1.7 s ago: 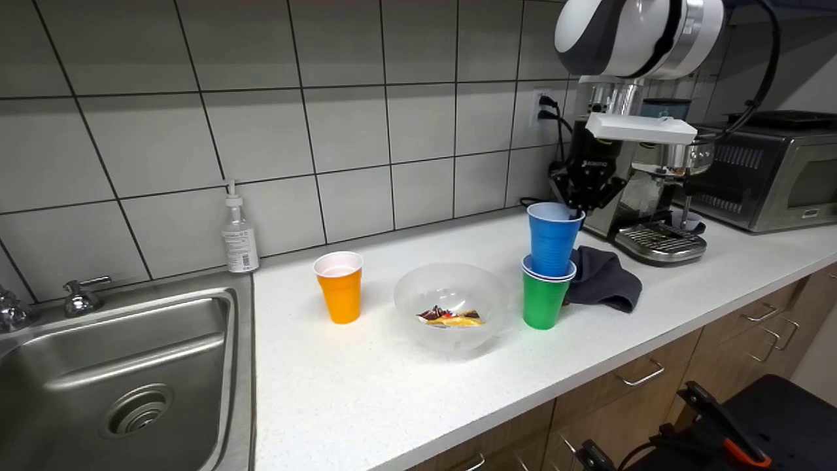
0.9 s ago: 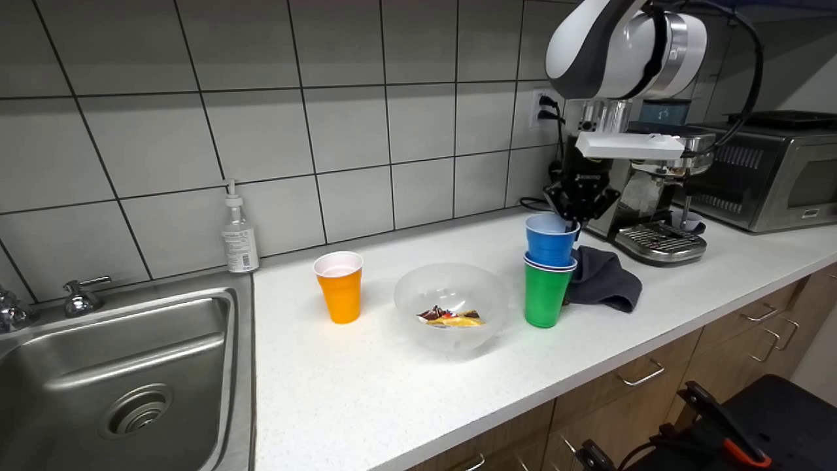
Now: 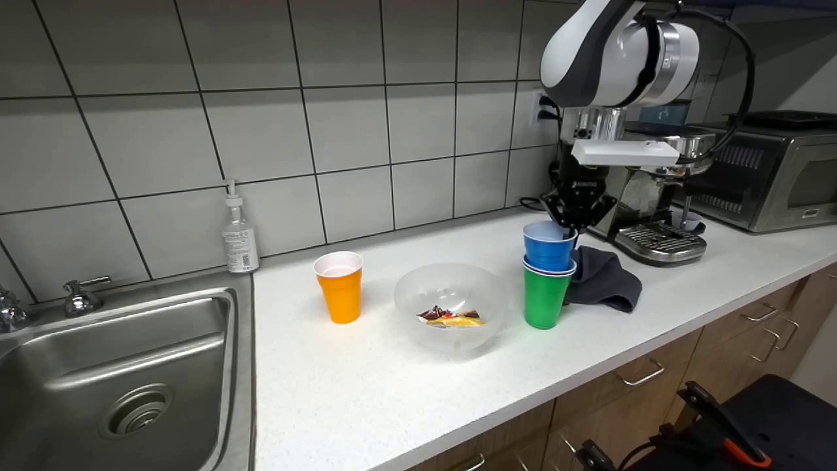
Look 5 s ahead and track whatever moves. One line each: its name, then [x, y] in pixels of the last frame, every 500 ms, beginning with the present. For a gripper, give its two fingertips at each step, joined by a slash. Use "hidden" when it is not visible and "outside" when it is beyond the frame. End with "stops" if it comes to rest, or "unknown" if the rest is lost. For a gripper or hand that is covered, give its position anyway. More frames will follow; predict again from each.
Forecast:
blue plastic cup: [548, 259] [549, 263] [550, 266] [551, 268] [551, 268] [552, 269] [553, 272] [554, 277] [554, 284] stops
gripper: [571, 247]/[569, 247] [573, 251]/[571, 251] [574, 254]/[572, 254] [575, 257]/[574, 257] [574, 256]/[573, 256] [575, 257]/[573, 258] [576, 260]/[575, 260] [588, 258]/[564, 259] [599, 251]/[554, 254] [591, 245]/[546, 249] [561, 233]/[518, 238]

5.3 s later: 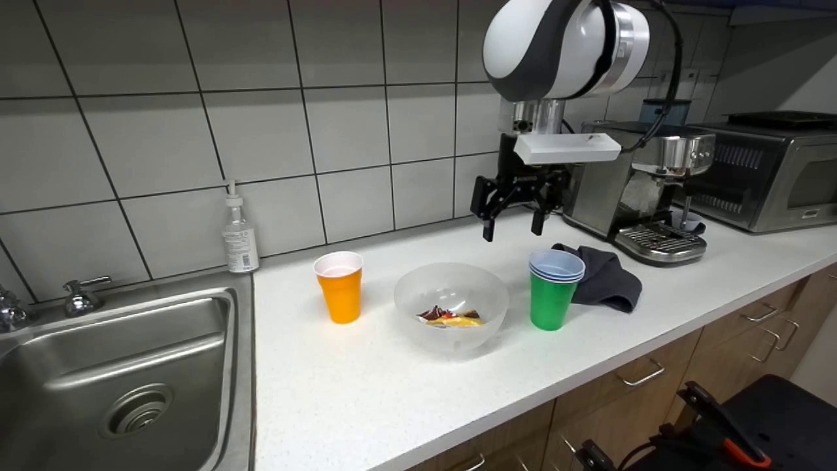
gripper: [534, 232]/[491, 240] [497, 234]/[451, 243] [492, 235]/[447, 244] [492, 235]/[447, 244] [475, 241]/[425, 249] [449, 243]/[395, 248] [437, 243]/[384, 248] [414, 248]/[363, 253] [398, 253]/[348, 257] [392, 258]/[343, 262] [391, 262]/[344, 267]

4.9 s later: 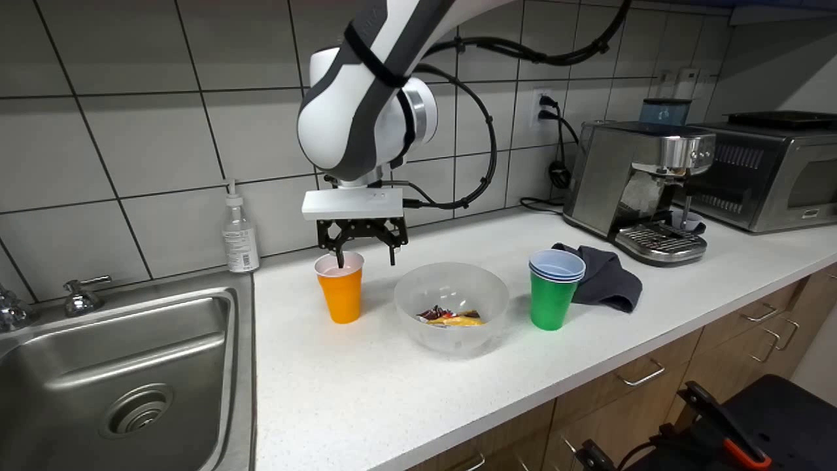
gripper: [391, 262]/[343, 266] [391, 263]/[344, 268] [394, 259]/[347, 267] [394, 259]/[348, 267] [394, 260]/[348, 268] [387, 268]/[353, 274] [371, 273]/[364, 275] [363, 270]/[360, 271] [355, 262]/[352, 262] [357, 256]/[355, 257] [365, 251]/[362, 251]

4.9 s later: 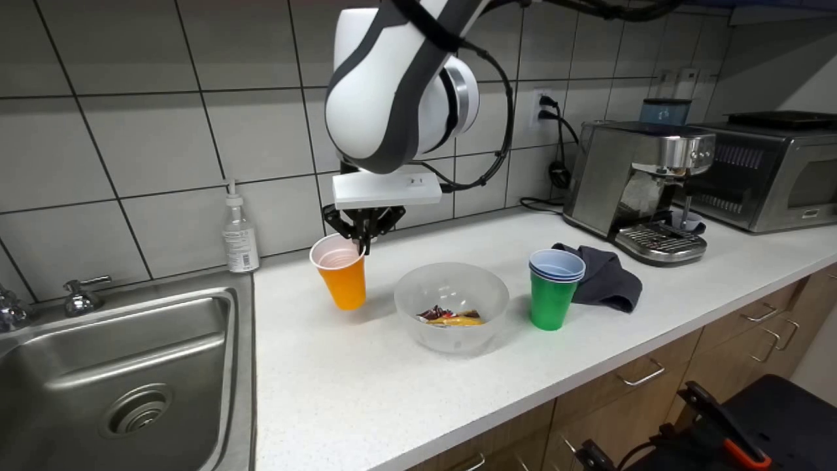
orange plastic cup: [341, 271] [354, 261] [363, 254] [382, 252] [413, 242] [449, 231] [481, 223] [501, 214] [516, 209] [532, 209] [545, 210]
gripper: [364, 252]/[361, 252] [376, 241]/[373, 242] [386, 232]/[383, 233] [404, 230]/[402, 231] [433, 219]/[431, 219] [470, 206]/[468, 206] [501, 198]/[499, 199] [521, 191]/[519, 192] [537, 185]/[535, 185] [554, 188]/[552, 188] [569, 188]/[567, 188]

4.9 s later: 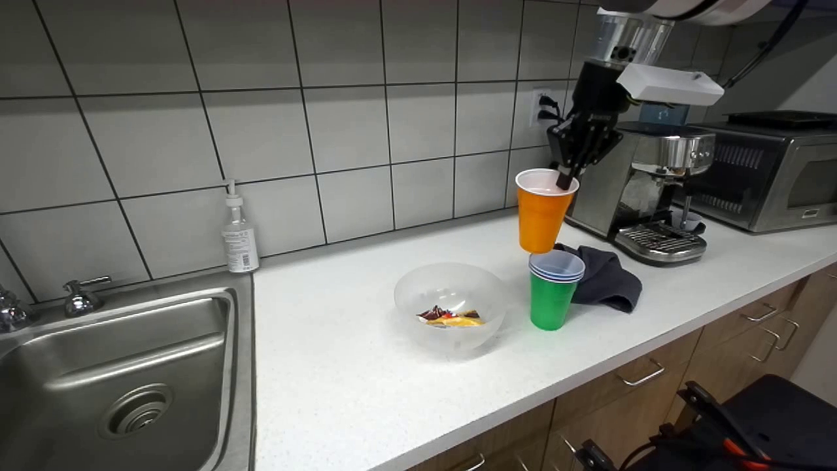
orange plastic cup: [543, 209] [553, 213] [559, 219] [562, 227] [564, 234] [564, 239] [564, 245] [561, 250] [560, 255] [559, 259] [558, 263]
gripper: [565, 187]/[563, 187] [578, 191]/[576, 191] [583, 197]/[580, 197] [584, 205]/[582, 206] [587, 212]/[585, 213] [587, 217]/[585, 217] [586, 222]/[583, 223] [584, 228]/[581, 228] [582, 233]/[580, 233] [581, 239]/[579, 239] [580, 241]/[578, 242]

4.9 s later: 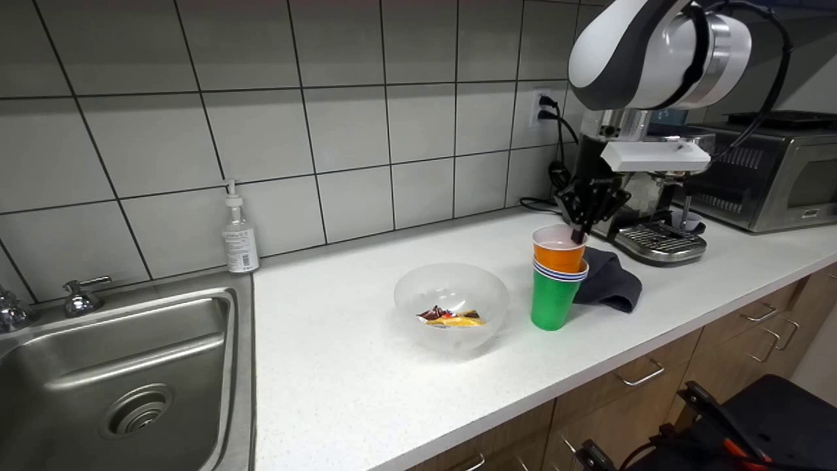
orange plastic cup: [558, 263] [557, 266] [555, 269] [555, 272] [555, 274] [557, 283] stops
gripper: [581, 241]/[578, 242] [579, 244]/[576, 244] [575, 248]/[573, 248] [574, 251]/[572, 251] [575, 254]/[573, 254] [581, 254]/[568, 255] [594, 248]/[557, 251] [594, 238]/[552, 242] [591, 228]/[549, 232] stops

